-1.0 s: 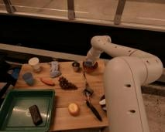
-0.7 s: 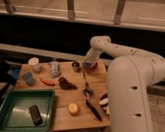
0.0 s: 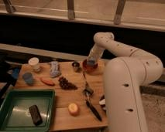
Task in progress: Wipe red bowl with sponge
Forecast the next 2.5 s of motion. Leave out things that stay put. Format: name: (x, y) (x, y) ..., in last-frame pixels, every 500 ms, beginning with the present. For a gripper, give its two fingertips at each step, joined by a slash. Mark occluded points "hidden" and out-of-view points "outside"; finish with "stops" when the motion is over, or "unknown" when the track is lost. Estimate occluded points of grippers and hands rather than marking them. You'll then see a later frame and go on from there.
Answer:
blue sponge: (91, 63) (85, 63) (90, 66) (89, 66) (88, 65) (87, 65)
robot's right gripper: (93, 61)/(94, 62) (86, 62)/(87, 62) (91, 65)/(92, 65) (91, 62)/(92, 62) (85, 62)/(86, 62) (92, 63)/(93, 64)

